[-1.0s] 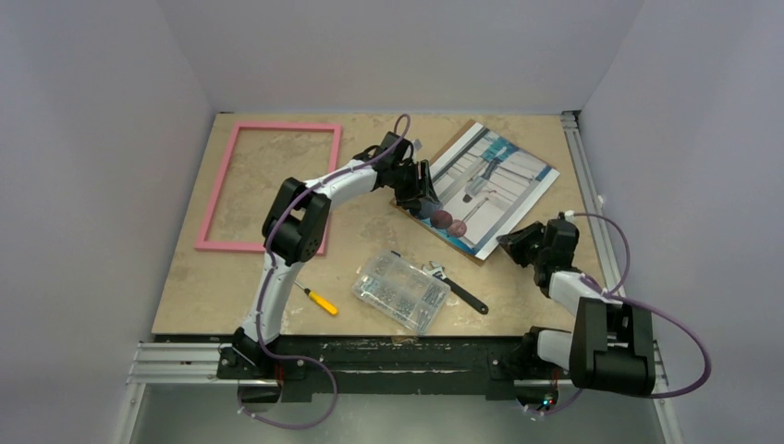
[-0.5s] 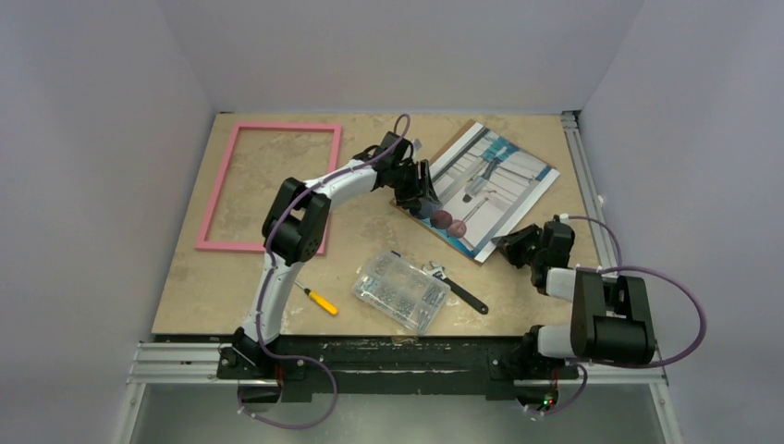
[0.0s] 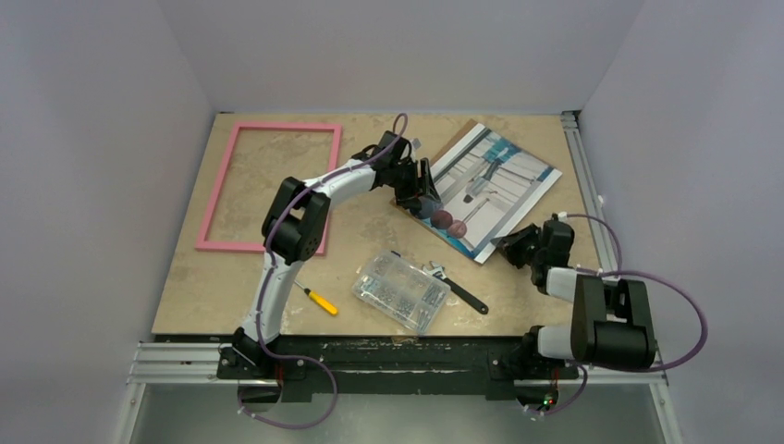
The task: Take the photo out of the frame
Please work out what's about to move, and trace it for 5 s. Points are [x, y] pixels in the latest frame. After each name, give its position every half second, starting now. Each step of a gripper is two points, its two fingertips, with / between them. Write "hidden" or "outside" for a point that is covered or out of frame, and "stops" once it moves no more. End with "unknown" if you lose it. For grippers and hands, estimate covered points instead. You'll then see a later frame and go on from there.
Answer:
printed photo: [483, 191] [488, 197] [494, 205] [501, 207] [538, 203] [514, 137] [487, 159] [488, 198] [489, 188] stops
robot's left gripper: [423, 205]/[439, 200] [423, 201]/[438, 194] [422, 203]/[437, 195] [418, 199]/[433, 191] [417, 199]/[433, 191] [409, 175]/[423, 165] [377, 142]/[391, 133] [382, 172]/[397, 166] stops
robot's right gripper: [492, 240]/[492, 240] [505, 246]/[505, 246] [519, 245]/[519, 245] [532, 222]/[532, 222] [561, 164]/[561, 164] [544, 93]/[544, 93] [535, 155]/[535, 155] [537, 237]/[537, 237] [518, 236]/[518, 236] [508, 235]/[508, 235] [501, 231]/[507, 243]

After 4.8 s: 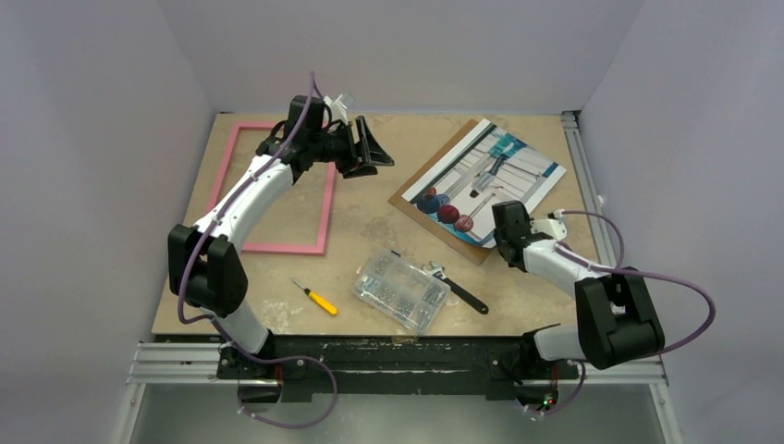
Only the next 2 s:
robot's left gripper: [379, 170]/[392, 162] [376, 170]/[390, 163] [358, 171]/[378, 175] [271, 161]/[298, 171] [238, 163]/[270, 172]
robot's right gripper: [504, 234]/[504, 235] [507, 235]/[525, 257] [494, 232]/[525, 246] [539, 211]/[576, 219] [579, 212]/[617, 222]

